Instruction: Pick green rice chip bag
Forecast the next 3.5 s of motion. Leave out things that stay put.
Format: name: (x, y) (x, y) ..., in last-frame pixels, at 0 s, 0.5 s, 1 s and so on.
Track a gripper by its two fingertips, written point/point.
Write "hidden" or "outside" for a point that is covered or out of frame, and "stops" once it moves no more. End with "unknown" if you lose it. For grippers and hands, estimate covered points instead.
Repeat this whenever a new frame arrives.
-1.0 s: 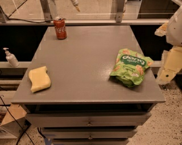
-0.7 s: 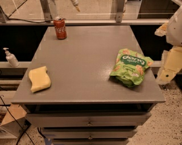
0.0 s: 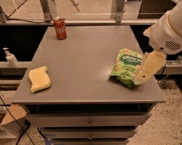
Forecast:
green rice chip bag: (131, 67) (131, 67) (131, 67) (131, 67) (131, 67) (129, 62) (127, 57) (126, 53)
robot gripper: (137, 81)/(145, 33) (124, 81)/(136, 40) (127, 82)/(139, 45) (128, 86)/(140, 53) (127, 87)/(138, 58) (127, 78)/(135, 55) (127, 69)/(133, 51) (127, 62)/(132, 49)

